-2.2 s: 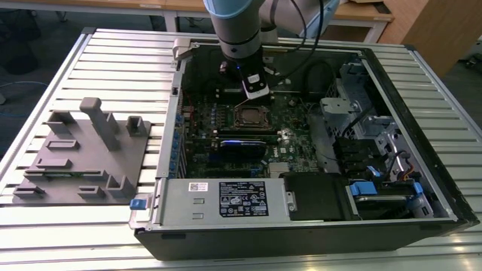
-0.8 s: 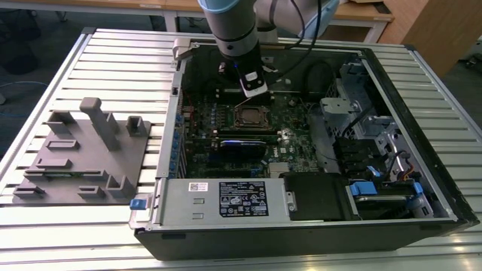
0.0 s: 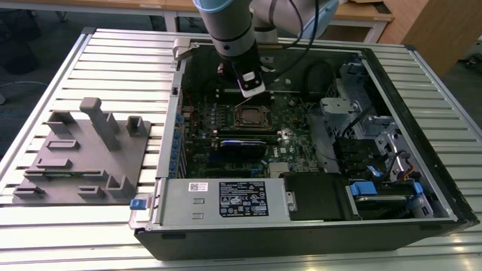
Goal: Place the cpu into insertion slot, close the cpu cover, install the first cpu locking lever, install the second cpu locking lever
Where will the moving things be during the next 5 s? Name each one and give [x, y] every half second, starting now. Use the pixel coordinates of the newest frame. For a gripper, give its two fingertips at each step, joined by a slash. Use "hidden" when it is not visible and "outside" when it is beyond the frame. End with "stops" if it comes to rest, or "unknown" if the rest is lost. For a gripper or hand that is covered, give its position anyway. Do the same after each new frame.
gripper: [251, 96]/[251, 96] [251, 98]/[251, 98] [251, 99]/[251, 99] [252, 101]/[252, 101] [252, 101]/[252, 101] [252, 103]/[252, 103] stops

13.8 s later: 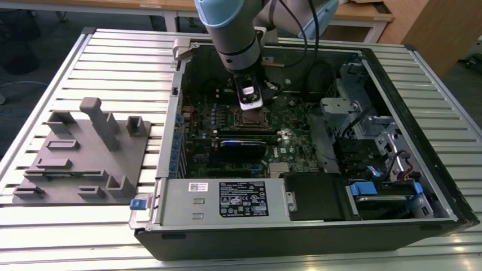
gripper: [259, 111]/[259, 111] [259, 111]/[259, 111] [259, 110]/[259, 110] [259, 110]/[259, 110] [259, 109]/[259, 109] [259, 106]/[259, 106] [259, 106]/[259, 106] [256, 106]/[256, 106] [252, 106]/[252, 106] stops

